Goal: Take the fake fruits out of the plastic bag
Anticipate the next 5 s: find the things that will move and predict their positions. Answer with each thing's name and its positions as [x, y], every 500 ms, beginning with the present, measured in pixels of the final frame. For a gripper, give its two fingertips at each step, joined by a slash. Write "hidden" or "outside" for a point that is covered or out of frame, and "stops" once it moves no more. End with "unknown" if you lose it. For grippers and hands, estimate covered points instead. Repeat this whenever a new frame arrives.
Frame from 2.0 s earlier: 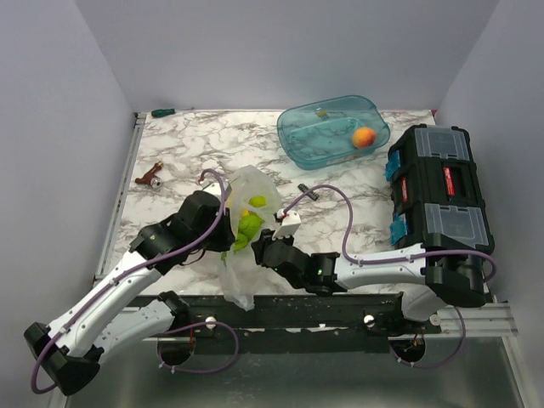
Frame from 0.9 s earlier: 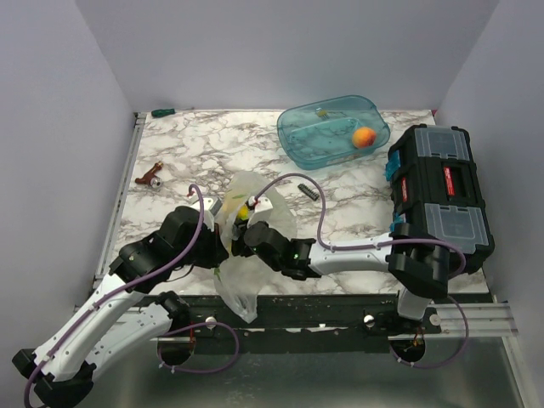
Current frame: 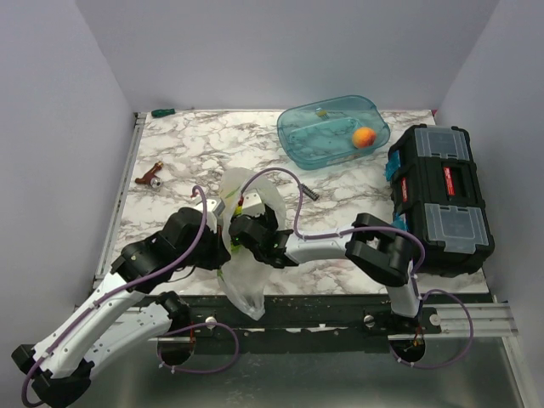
round bumpy green fruit: hidden hidden hidden hidden [252, 232] [282, 210] [314, 162] hidden [307, 146] stops
robot's left gripper: [231, 256]/[231, 256] [232, 257]/[232, 257] [231, 256]/[231, 256] [230, 255]/[230, 255] [226, 254]/[226, 254] [221, 257]/[221, 257] [220, 255]/[220, 255] [218, 253]/[218, 253] [215, 252]/[215, 252] [215, 252]/[215, 252] [221, 256]/[221, 256]
robot's right gripper: [237, 226]/[263, 217] [239, 219]/[265, 210] [237, 220]/[255, 213] [232, 230]/[249, 222] [247, 252]/[259, 242] [276, 214]/[293, 208] [312, 152]/[333, 153] [293, 131]/[310, 132] [299, 140]/[315, 141] [297, 145]/[315, 145] [300, 135]/[325, 136]

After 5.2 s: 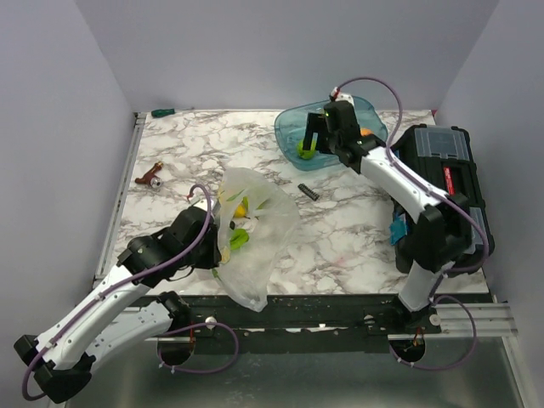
green starfruit: [238, 239] [238, 239] [238, 240] [238, 239] [236, 239] [235, 239] hidden hidden [240, 238] [266, 245] [304, 200]
robot's right gripper: [304, 144]/[330, 146] [299, 218]/[323, 215] [279, 252]/[297, 241] [236, 263]/[254, 246] [228, 244]/[247, 225] [223, 248]/[242, 228] [220, 244]/[234, 231] [225, 243]/[237, 232] [237, 246]/[249, 235] [265, 250]/[276, 240] [300, 218]/[316, 213]

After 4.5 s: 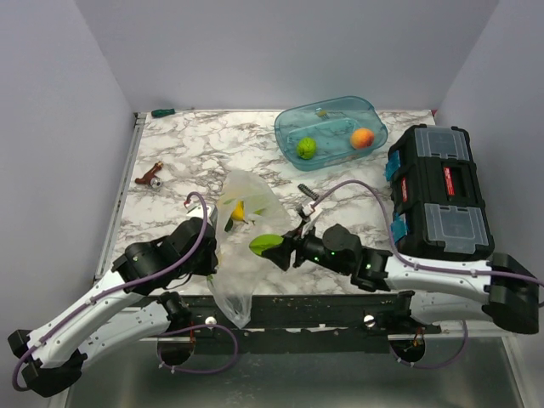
translucent plastic bag: [248, 241] [249, 240] [250, 239] [250, 239] [250, 239] [250, 239] [250, 239] [250, 239] [256, 233] [265, 227] [263, 232]
green starfruit: [266, 245] [304, 200] [333, 158] [323, 150] stops
robot's left gripper: [218, 261]/[218, 261] [219, 259]/[219, 259] [219, 260]/[219, 260] [218, 260]/[218, 260] [217, 259]/[217, 259] [217, 260]/[217, 260] [218, 260]/[218, 260] [219, 260]/[219, 260] [220, 259]/[220, 259] [254, 243]/[254, 243] [238, 266]/[238, 266]
robot's right gripper: [264, 250]/[275, 240] [299, 219]/[315, 214] [330, 162]/[347, 165] [321, 137]/[336, 140] [316, 149]/[330, 150] [315, 149]/[334, 150] [321, 162]/[341, 165] [301, 221]/[319, 219] [269, 247]/[279, 239] [246, 249]/[254, 244] [231, 252]/[241, 243]

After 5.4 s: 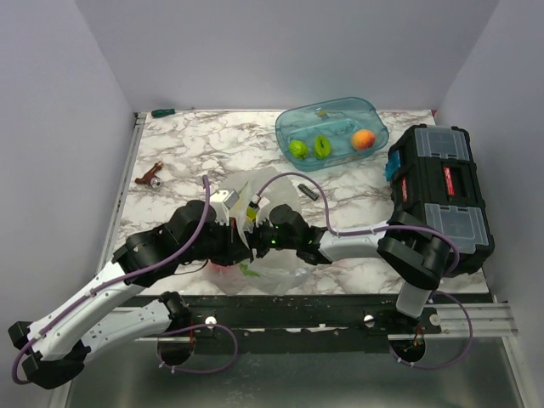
red apple: [223, 262] [218, 266] [217, 267] [219, 263] hidden [243, 243] [259, 231] [250, 219] [247, 212] [289, 197] [311, 167]
dark green avocado: hidden hidden hidden hidden hidden [245, 241] [247, 246] [253, 250] [251, 247] stops
yellow pear: hidden hidden hidden hidden [243, 216] [246, 223] [254, 226] [257, 231] [251, 229] stops
green pear: [253, 211] [258, 206] hidden hidden hidden [260, 214] [276, 214] hidden [272, 225] [272, 220] [274, 220]
robot's left gripper: [252, 254]/[252, 254] [259, 248]/[259, 248] [268, 250]/[268, 250] [273, 254]/[273, 254] [255, 254]/[255, 254] [218, 262]/[218, 262] [218, 265]/[218, 265] [226, 269]/[226, 269] [218, 259]/[218, 259] [212, 261]/[212, 261] [212, 261]/[212, 261]
robot's right gripper: [230, 255]/[240, 247] [222, 272]/[232, 259] [222, 269]/[235, 259] [216, 266]/[232, 257] [221, 262]/[233, 256] [231, 259]/[244, 249] [259, 241]/[277, 232] [242, 225]/[260, 216] [243, 219]/[258, 212] [283, 202]/[302, 196] [312, 151]/[334, 155]

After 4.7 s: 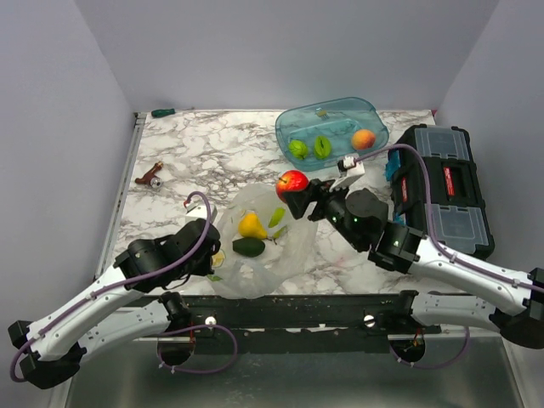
translucent plastic bag: [262, 241] [262, 241] [261, 241] [261, 241] [266, 245] [273, 249] stops
green starfruit: [322, 147] [322, 147] [318, 145] [313, 136] [311, 130] stops
red apple: [292, 187] [320, 157] [329, 145] [325, 147] [322, 151] stops
robot's left gripper: [212, 261]/[212, 261] [211, 260]/[211, 260] [210, 260]/[210, 260] [210, 260]/[210, 260] [217, 260]/[217, 260] [250, 268]/[250, 268] [252, 265]/[252, 265] [250, 267]/[250, 267] [252, 272]/[252, 272] [252, 274]/[252, 274] [241, 241]/[265, 249]
robot's right gripper: [287, 190]/[307, 186] [317, 140]/[339, 145] [322, 137]/[341, 144] [318, 145]/[336, 150] [316, 144]/[340, 149] [314, 170]/[337, 174] [318, 216]/[333, 215] [273, 256]/[288, 251] [270, 236]/[286, 234] [262, 224]/[280, 222] [248, 239]/[267, 232]

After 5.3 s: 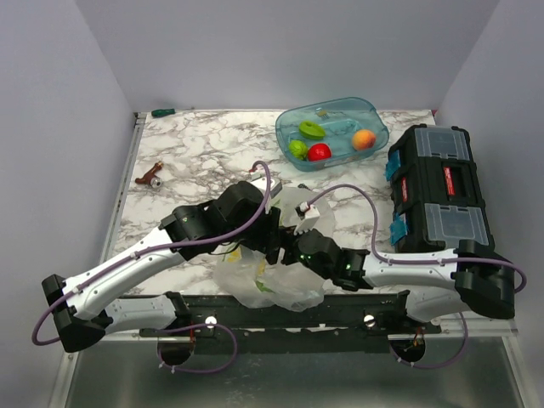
translucent plastic bag: [275, 253] [278, 257] [261, 255] [251, 252] [254, 251] [252, 253] [252, 253] [244, 256] stops
yellow pear: hidden hidden [257, 224] [256, 224] [254, 224] [250, 223] [252, 224] hidden hidden [235, 225] [235, 226]
green pear: hidden hidden [271, 229] [271, 229] [271, 227] [269, 226] hidden [260, 226] [253, 224] [251, 224] [247, 224]
robot's left gripper: [266, 234]/[278, 239] [284, 240]/[292, 244] [249, 211]/[249, 211] [228, 219]/[239, 221] [218, 241]/[245, 248] [231, 252]/[231, 252] [230, 258]/[230, 258] stops
robot's right gripper: [259, 247]/[276, 243] [274, 262]/[290, 256] [231, 311]/[244, 294] [245, 295]/[265, 277] [244, 286]/[265, 272] [247, 258]/[268, 249] [229, 251]/[253, 237] [220, 255]/[241, 234] [218, 252]/[233, 237] [227, 249]/[240, 237] [242, 252]/[255, 241]

